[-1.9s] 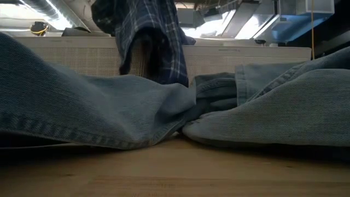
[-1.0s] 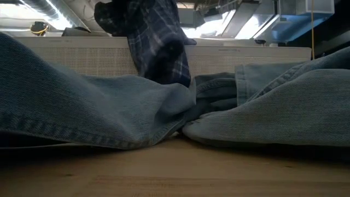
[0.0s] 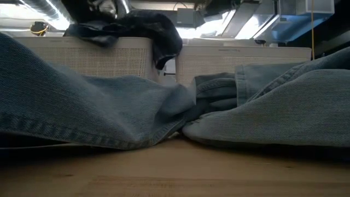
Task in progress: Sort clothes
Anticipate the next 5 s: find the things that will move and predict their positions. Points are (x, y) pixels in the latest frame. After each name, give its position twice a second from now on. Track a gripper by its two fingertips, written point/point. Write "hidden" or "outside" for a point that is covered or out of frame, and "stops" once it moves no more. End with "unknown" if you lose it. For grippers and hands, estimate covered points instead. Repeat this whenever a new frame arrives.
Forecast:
dark blue plaid shirt: (131, 32) (129, 37) (125, 36) (121, 33) (120, 33) (120, 33) (112, 38) (117, 39) (113, 39) (109, 38) (111, 42)
left gripper: (104, 39)/(110, 39) (100, 52)/(108, 52) (95, 44)/(107, 44) (83, 24)/(96, 23) (82, 12)/(92, 10) (129, 19)/(144, 18) (104, 41)/(118, 39) (111, 48)/(121, 46) (107, 40)/(118, 38) (98, 30)/(110, 28) (91, 45)/(104, 44)
right gripper: (204, 16)/(208, 17) (204, 29)/(208, 31) (205, 34)/(208, 37) (205, 35)/(208, 38) (205, 35)/(208, 38) (205, 36)/(208, 39) (204, 42)/(207, 45) stops

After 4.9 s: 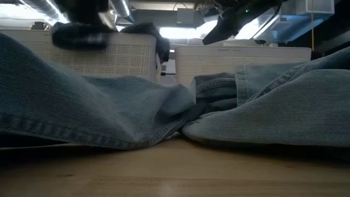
dark blue plaid shirt: (110, 40) (115, 49) (118, 44) (117, 47) stops
left gripper: (90, 41)/(104, 40) (96, 60)/(105, 59) (85, 41)/(96, 40) (91, 48)/(101, 47) (97, 54)/(106, 53) (110, 35)/(117, 34) (105, 15)/(110, 15) (92, 18)/(96, 17) (90, 48)/(116, 45) (99, 67)/(130, 69) (101, 69)/(133, 72)
right gripper: (202, 42)/(206, 45) (202, 42)/(206, 45) (202, 42)/(206, 45) (202, 42)/(206, 45) (202, 41)/(205, 45) (205, 40)/(208, 43) (214, 22)/(219, 25) outside (269, 4)/(273, 8) (259, 6)/(262, 9) (242, 9)/(245, 25)

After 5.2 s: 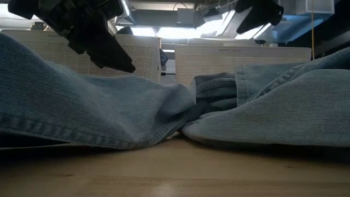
light blue jeans: (175, 104) (175, 104) (175, 105) (175, 105) (175, 108) (170, 110) (165, 107) (165, 108) (166, 109) stops
left gripper: (101, 68)/(134, 71) (90, 88)/(126, 88) (104, 109)/(136, 108) (115, 114)/(142, 111) (115, 114)/(142, 111) (132, 112)/(145, 111) (140, 102)/(148, 100) (144, 101)/(151, 99) (147, 102)/(154, 100) (150, 104)/(157, 102) (145, 102)/(152, 100)
right gripper: (235, 10)/(238, 33) (282, 14)/(312, 47) (320, 68)/(336, 74) (325, 79)/(345, 85) (309, 96)/(334, 101) (284, 114)/(311, 119) (266, 113)/(291, 119) (242, 112)/(262, 117) (216, 112)/(230, 116) (190, 112)/(199, 115) (189, 112)/(196, 115)

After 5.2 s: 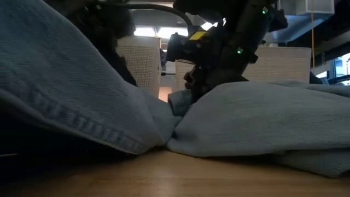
light blue jeans: (167, 109) (169, 66) (174, 46) (164, 20) (158, 13) (147, 19) (137, 24) (131, 28) (127, 29) (124, 29) (121, 30)
left gripper: (143, 101)/(150, 99) (147, 19)/(154, 17) outside outside outside outside (119, 11)/(126, 11) (113, 21)/(120, 20) (107, 24)/(117, 22) (102, 26)/(114, 22) (98, 29)/(111, 25)
right gripper: (191, 112)/(198, 115) (187, 25)/(194, 28) outside outside outside outside (152, 17)/(158, 20) (149, 26)/(154, 29) (147, 22)/(155, 28) (145, 17)/(155, 25) (153, 19)/(164, 26)

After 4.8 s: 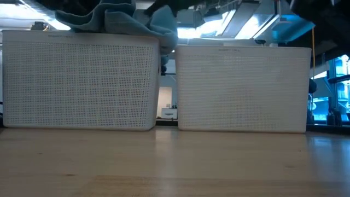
light blue jeans: (121, 30) (120, 30) (115, 30) (112, 31) (111, 32) (111, 33) (114, 39) (117, 42) (116, 44) stops
white perforated laundry basket: (81, 80) (81, 80) (81, 80) (80, 80) (80, 80) (80, 80) (86, 82) (89, 83) stops
left gripper: (98, 27)/(112, 23) (96, 33)/(109, 28) (96, 36)/(108, 32) (93, 39)/(106, 35) (91, 31)/(103, 27) (88, 31)/(100, 28) (98, 45)/(108, 43) (103, 53)/(113, 51) (104, 55)/(113, 52) (109, 46)/(118, 43) (105, 48)/(114, 45)
right gripper: (144, 14)/(156, 23) (172, 28)/(179, 31) (156, 32)/(163, 36) (140, 44)/(147, 48) (137, 47)/(144, 50) (137, 47)/(144, 50) (135, 31)/(143, 34) (133, 33)/(142, 38) (132, 49)/(140, 52) (131, 57)/(139, 59) (131, 58)/(138, 61)

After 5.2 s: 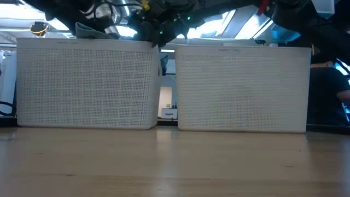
light blue jeans: (116, 46) (117, 45) (117, 44) (113, 43) (112, 42) (111, 43) (109, 44) (106, 42) (104, 40) stops
white perforated laundry basket: (89, 84) (89, 84) (89, 84) (84, 83) (83, 83) (83, 82) (82, 82) (79, 81) stops
left gripper: (101, 52)/(110, 50) (98, 56)/(107, 54) (98, 57)/(107, 55) (101, 38)/(109, 35) (82, 15)/(107, 13) (78, 27)/(101, 25) (79, 47)/(93, 45) (72, 48)/(86, 47) (72, 42)/(86, 40) (81, 24)/(95, 21) (85, 16)/(92, 16)
right gripper: (130, 58)/(138, 61) (156, 30)/(163, 32) (141, 44)/(147, 47) (134, 57)/(141, 60) (133, 58)/(140, 62) (131, 62)/(137, 65) (129, 67)/(135, 70) (130, 54)/(137, 57) (138, 36)/(145, 40) (156, 11)/(162, 14) outside

